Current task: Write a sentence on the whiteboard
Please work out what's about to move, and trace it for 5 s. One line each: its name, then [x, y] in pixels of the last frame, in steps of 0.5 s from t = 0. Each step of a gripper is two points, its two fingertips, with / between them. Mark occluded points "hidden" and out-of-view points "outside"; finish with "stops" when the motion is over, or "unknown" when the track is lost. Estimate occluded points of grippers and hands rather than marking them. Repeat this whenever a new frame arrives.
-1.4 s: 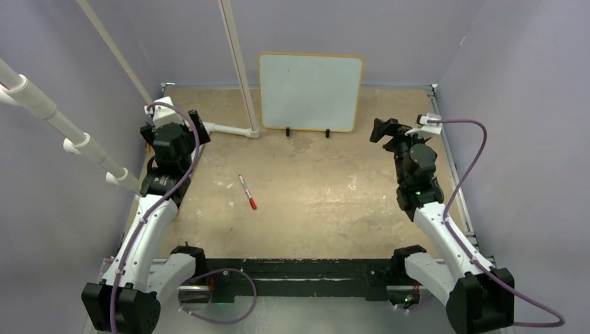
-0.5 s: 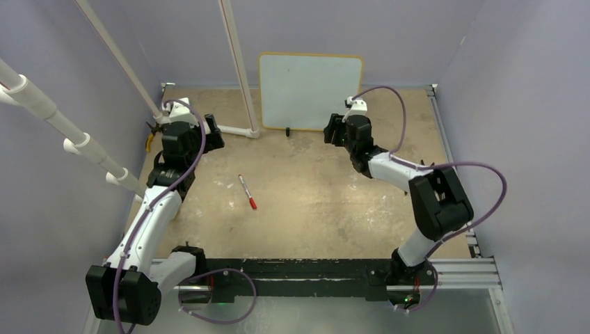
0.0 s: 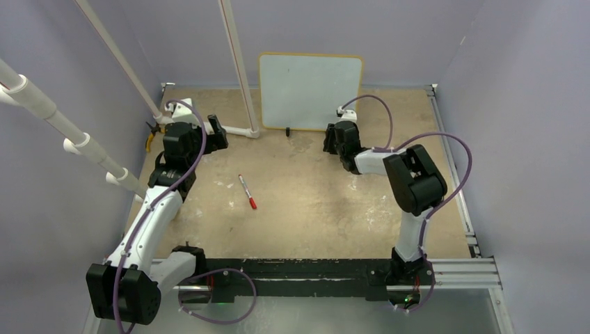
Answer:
yellow-framed whiteboard: [310, 92] [312, 94] [314, 95] [319, 105] [318, 121] [309, 131] [299, 134] [286, 135] [280, 134] stops
robot's left gripper: [197, 135]/[224, 130] [198, 136]/[225, 131] [199, 136]/[226, 132] [199, 136]/[226, 131] [198, 136]/[225, 131] [197, 145]/[224, 140] [205, 180]/[227, 170] [217, 193]/[235, 183] [237, 203]/[248, 197] [248, 200]/[258, 197] [238, 204]/[245, 203]
robot's right gripper: [325, 141]/[333, 141] [324, 134]/[330, 134] [327, 134]/[328, 134] [335, 147]/[335, 147] [334, 167]/[334, 167] [322, 180]/[323, 180] [319, 182]/[320, 182] [307, 175]/[308, 174] [297, 175]/[308, 172] [296, 167]/[311, 163] [296, 166]/[311, 162]

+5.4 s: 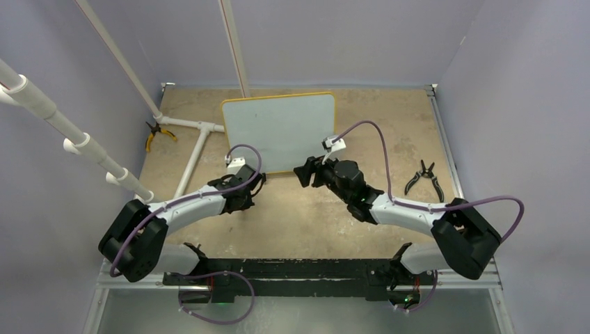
white marker with red end: hidden hidden [289, 197] [293, 200] [296, 202] [296, 202] [295, 199] [295, 191] [298, 180] [304, 176] [309, 172]
red marker cap: hidden hidden [276, 213] [279, 215] [281, 216] [281, 216] [281, 213] [283, 207] [286, 201] [290, 194] [294, 191]
robot's left gripper: [242, 203]/[244, 203] [248, 210]/[250, 210] [269, 212]/[270, 212] [282, 212]/[283, 213] [283, 214]/[284, 215] [281, 211]/[288, 221] [286, 219]/[287, 220] [289, 211]/[290, 213] [293, 205]/[294, 207] [295, 199]/[296, 201] [299, 196]/[300, 198]
robot's right gripper: [294, 169]/[309, 163] [288, 172]/[303, 163] [291, 182]/[300, 172] [295, 193]/[302, 185] [295, 196]/[295, 195] [295, 196]/[295, 195] [295, 195]/[295, 194] [293, 185]/[296, 177] [291, 178]/[291, 178] [301, 172]/[301, 172] [307, 169]/[307, 169]

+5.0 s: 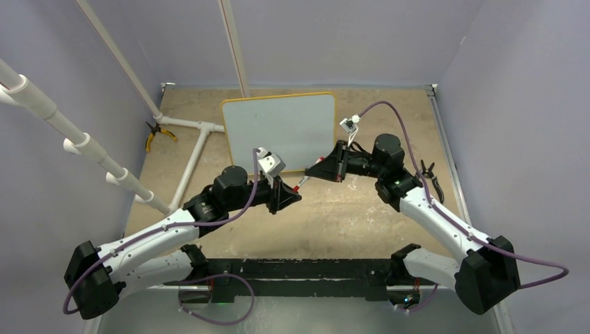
white marker with red end: [310, 172] [323, 155] [337, 142] [345, 138] [345, 140] [338, 149] [321, 163] [316, 171] [314, 172] [314, 185] [314, 199]
red marker cap: [294, 191] [285, 197] [280, 201] hidden [272, 221] stops
robot's left gripper: [299, 196]/[300, 198] [290, 213]/[291, 215] [275, 210]/[278, 211] [262, 217]/[269, 219] [255, 200]/[277, 204] [267, 180]/[288, 189] [297, 167]/[307, 184] [302, 175]/[308, 190] [306, 182]/[309, 189] [307, 201]/[308, 203] [305, 209]/[305, 211]
robot's right gripper: [307, 169]/[308, 169] [324, 144]/[324, 144] [339, 135]/[339, 135] [343, 133]/[343, 132] [344, 135]/[345, 134] [338, 143]/[339, 142] [318, 159]/[319, 158] [310, 170]/[310, 170] [308, 174]/[309, 173] [307, 182]/[312, 168] [312, 193]/[316, 185]

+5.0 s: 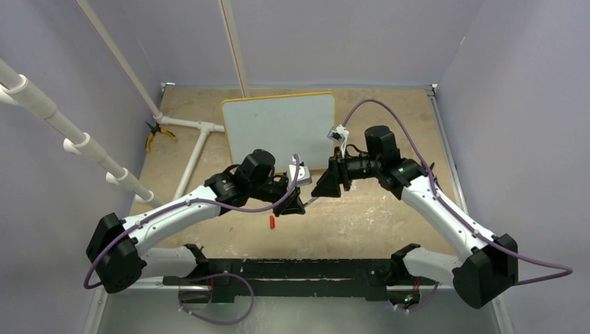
white marker with red end: [314, 198] [316, 201] [314, 205] [315, 206] [314, 204] [323, 185] [326, 167] [315, 159] [293, 150] [271, 141] [256, 135]
robot's left gripper: [305, 209]/[305, 211] [306, 213]/[306, 215] [305, 216]/[305, 217] [305, 217]/[305, 219] [302, 205]/[305, 218] [283, 173]/[294, 189] [235, 141]/[254, 148] [217, 135]/[235, 136] [215, 114]/[232, 114] [219, 108]/[230, 109] [222, 110]/[229, 110]
robot's right gripper: [311, 193]/[316, 184] [309, 201]/[311, 197] [306, 207]/[307, 203] [306, 207]/[307, 206] [306, 203]/[307, 202] [314, 177]/[315, 176] [324, 162]/[325, 162] [314, 155]/[314, 154] [290, 147]/[291, 146] [263, 137]/[264, 136] [249, 130]/[250, 129]

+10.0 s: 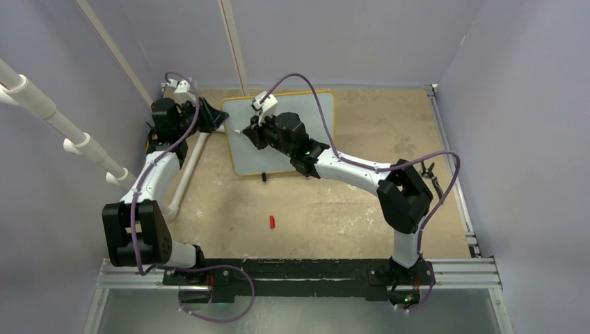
white marker with red end: [249, 134] [249, 134] [249, 126] [250, 127] [251, 130] [252, 131] [253, 130] [254, 126] [254, 122] [257, 124] [259, 126]
robot's right gripper: [244, 129]/[245, 128] [245, 128]/[246, 127] [244, 120]/[246, 119] [246, 121]/[247, 120] [249, 125]/[251, 125] [250, 127]/[251, 126] [251, 125]/[253, 124] [250, 121]/[251, 120] [251, 116]/[253, 116] [255, 119]/[256, 118] [257, 122]/[258, 121]

